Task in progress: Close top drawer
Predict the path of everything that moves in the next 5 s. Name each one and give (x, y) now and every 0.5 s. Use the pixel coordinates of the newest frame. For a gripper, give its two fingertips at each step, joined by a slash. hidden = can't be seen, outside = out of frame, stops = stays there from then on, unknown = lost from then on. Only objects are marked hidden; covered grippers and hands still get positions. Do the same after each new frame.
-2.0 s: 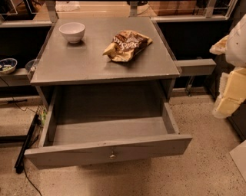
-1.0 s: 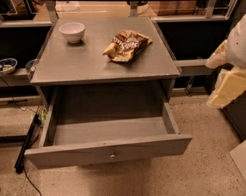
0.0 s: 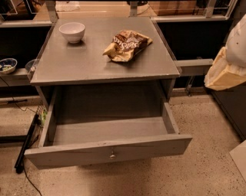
robot gripper with yellow fingers: (205, 82)/(206, 85) (200, 79)/(201, 82) (195, 76)/(196, 79) (191, 78)/(192, 81) (189, 92)/(190, 95) (187, 98)/(187, 101) (182, 111)/(183, 114) (173, 124)/(174, 127) (164, 135)/(165, 138) (164, 138)/(165, 142) (161, 147)/(162, 150)

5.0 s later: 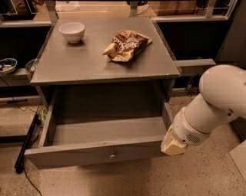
gray wooden top drawer: (109, 123) (109, 123) (109, 123) (109, 123) (109, 122) (109, 120) (108, 112) stops
robot gripper with yellow fingers: (161, 147)/(162, 150) (158, 151)/(158, 154) (155, 150)/(156, 154) (155, 149)/(155, 152) (155, 148)/(155, 152) (156, 143)/(155, 157) (162, 127)/(157, 172) (161, 130)/(157, 169) (158, 138)/(156, 161) (156, 145)/(155, 153) (153, 146)/(153, 149)

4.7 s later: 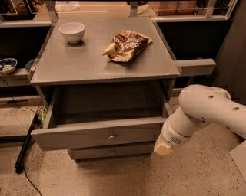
gray wooden top drawer: (108, 112) (108, 112) (108, 112) (108, 112) (108, 112) (108, 111) (108, 110) (108, 110) (108, 108) (108, 105) (108, 104)
robot gripper with yellow fingers: (155, 148)/(155, 151) (152, 145)/(152, 148) (149, 142)/(150, 145) (147, 139)/(148, 141) (145, 135)/(145, 138) (144, 134)/(144, 137) (144, 133)/(144, 137) (146, 131)/(143, 141) (149, 125)/(142, 147) (151, 121)/(141, 150) (148, 126)/(142, 144)

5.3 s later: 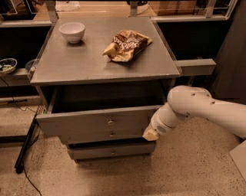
gray wooden top drawer: (108, 104) (108, 104) (108, 104) (108, 104) (108, 104) (108, 103) (108, 103) (107, 99) stops
robot gripper with yellow fingers: (144, 133)/(144, 137) (144, 132)/(144, 134) (142, 126)/(143, 128) (142, 122)/(143, 125) (143, 119)/(142, 126) (145, 117)/(140, 130) (147, 114)/(139, 134) (149, 109)/(139, 138) (148, 111)/(140, 135) (145, 116)/(141, 129) (143, 121)/(143, 123)

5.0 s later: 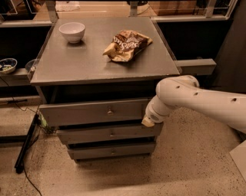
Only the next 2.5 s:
robot gripper with yellow fingers: (143, 121)/(143, 123) (140, 117)/(140, 120) (138, 113)/(138, 116) (137, 112)/(138, 114) (136, 111)/(137, 113) (139, 108)/(136, 118)

